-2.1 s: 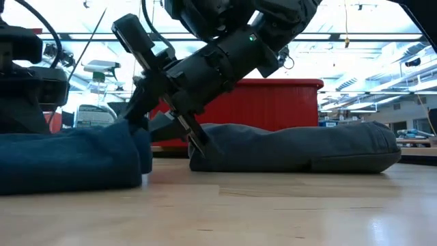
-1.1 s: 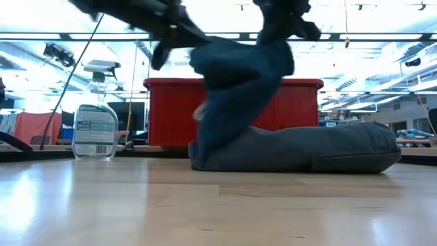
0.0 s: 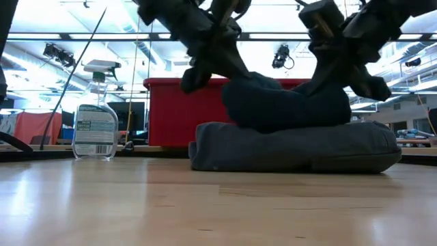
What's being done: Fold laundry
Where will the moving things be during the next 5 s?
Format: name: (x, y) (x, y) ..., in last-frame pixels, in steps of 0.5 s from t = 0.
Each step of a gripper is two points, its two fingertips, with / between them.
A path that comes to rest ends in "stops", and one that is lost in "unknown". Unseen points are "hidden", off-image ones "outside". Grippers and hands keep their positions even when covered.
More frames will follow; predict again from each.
dark blue folded garment: (286, 106) (286, 121) (286, 120) (286, 121) (286, 121) (287, 121) (288, 123) (365, 118) (397, 105) stops
gray folded garment: (295, 148) (295, 148) (295, 148) (295, 148) (295, 148) (295, 148) (295, 148) (339, 152) (365, 155) stops
robot's left gripper: (249, 81)/(250, 80) (250, 112)/(250, 111) (245, 106)/(253, 97) (233, 105)/(242, 95) (214, 110)/(223, 102) (231, 73)/(238, 62) (193, 36)/(198, 27) (157, 18)/(160, 9) (161, 15)/(164, 5) (177, 46)/(182, 40) (194, 79)/(200, 74)
robot's right gripper: (305, 102)/(306, 103) (302, 121)/(308, 124) (303, 103)/(314, 110) (264, 101)/(270, 106) (294, 94)/(302, 100) (297, 69)/(304, 76) (258, 137)/(265, 140) (321, 153)/(327, 156) (383, 86)/(388, 98) (299, 52)/(303, 62) (261, 40)/(265, 47)

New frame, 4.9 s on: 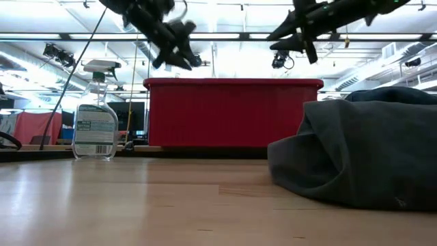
red plastic bin: (234, 112) (234, 118) (234, 122) (234, 121) (233, 117) (233, 111) stops
turquoise shorts: hidden hidden hidden hidden hidden (240, 67) (219, 45) (190, 86) (161, 127) (150, 143) (151, 143)
robot's left gripper: (193, 70)/(198, 65) (196, 88)/(201, 83) (188, 94)/(192, 89) (188, 93)/(193, 88) (191, 90)/(195, 85) (189, 46)/(193, 41) outside (136, 19)/(142, 5) (117, 70)/(122, 62) (112, 110)/(111, 98) (106, 139)/(105, 130)
robot's right gripper: (265, 40)/(269, 48) (245, 58)/(250, 62) (250, 107)/(256, 108) (263, 119)/(272, 122) (266, 118)/(267, 119) (242, 25)/(242, 26) outside (178, 33)/(179, 35) (188, 104)/(200, 121) (190, 56)/(189, 71) (175, 99)/(169, 102)

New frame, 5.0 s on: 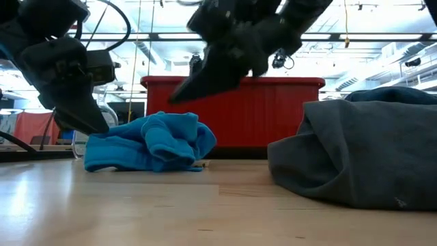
turquoise shorts: (151, 143) (150, 146) (136, 152) (122, 159) (122, 159) (122, 159) (122, 159) (122, 161) (137, 128) (137, 98) (125, 110)
robot's left gripper: (106, 139)/(105, 130) (102, 144)/(102, 143) (69, 111)/(69, 111) (50, 94)/(45, 81) (83, 62)/(59, 52) (60, 122)/(26, 127) (40, 146)/outside (44, 166)/outside (35, 137)/(32, 137) outside (93, 105)/(93, 104)
robot's right gripper: (175, 99)/(169, 102) (165, 126)/(165, 127) (222, 91)/(222, 91) (212, 67)/(216, 83) (225, 62)/(228, 69) (245, 44)/(246, 54) (221, 116)/(225, 130) (195, 162)/(197, 164) (215, 147)/(216, 148) outside (197, 110)/(200, 115)

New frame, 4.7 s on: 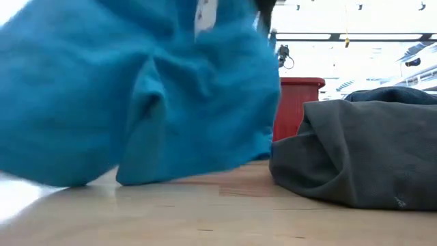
turquoise shorts: (133, 89) (120, 125) (112, 155) (127, 162) (133, 165) (133, 165) (133, 165) (133, 165) (144, 144) (163, 111) (157, 116)
robot's left gripper: outside (82, 135)/(85, 134) (97, 114)/(101, 111) (80, 115)/(84, 113) (83, 107)/(85, 102) (106, 116)/(117, 108) (104, 147)/(110, 142) (115, 162)/(123, 159) (126, 161)/(128, 160) (148, 83)/(148, 83) (110, 78)/(110, 77)
robot's right gripper: (227, 3)/(227, 5) (184, 111)/(192, 123) (178, 117)/(187, 128) (220, 165)/(226, 169) (213, 107)/(217, 114) (217, 118)/(230, 127) (213, 133)/(228, 142) (215, 151)/(230, 157) (210, 164)/(214, 166) (208, 88)/(209, 88) (205, 100)/(206, 102)

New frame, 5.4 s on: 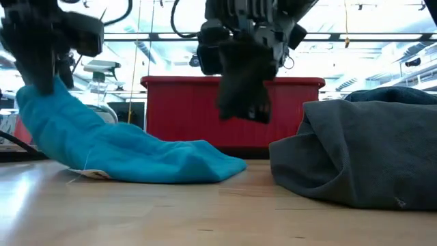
turquoise shorts: (123, 143) (117, 161) (119, 161) (124, 161) (124, 161) (89, 167) (77, 166) (73, 164) (72, 165) stops
robot's left gripper: (51, 100)/(48, 93) (66, 100)/(62, 87) (60, 164)/(64, 161) (122, 139)/(122, 138) (128, 116)/(115, 108) (68, 161)/(50, 155) (90, 91)/(68, 77) (31, 142)/outside outside (57, 81)/(56, 80) (42, 146)/(3, 133)
robot's right gripper: (220, 104)/(222, 116) (209, 129)/(214, 135) (236, 169)/(236, 169) (207, 105)/(208, 108) (182, 114)/(184, 116) (195, 171)/(195, 171) (179, 136)/(179, 137) (175, 133)/(175, 134) (169, 128)/(170, 129) (166, 129)/(167, 130) (167, 134)/(186, 153)

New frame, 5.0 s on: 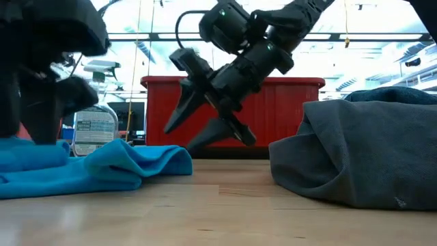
turquoise shorts: (72, 168) (71, 167) (71, 167) (106, 156) (99, 172) (94, 173) (95, 174) stops
robot's left gripper: (42, 146)/(3, 133) outside outside (106, 106)/(105, 106) outside outside (25, 80)/(24, 80) (19, 144)/(19, 144) outside (98, 83)/(97, 83) (77, 150)/(77, 149)
robot's right gripper: (167, 134)/(186, 153) (155, 154)/(172, 173) (159, 153)/(160, 154) (159, 95)/(159, 95) (214, 142)/(223, 146) (161, 150)/(171, 156) (161, 169)/(169, 173) (182, 161)/(188, 164) (196, 141)/(200, 143) (181, 135)/(185, 138) (195, 153)/(196, 154)

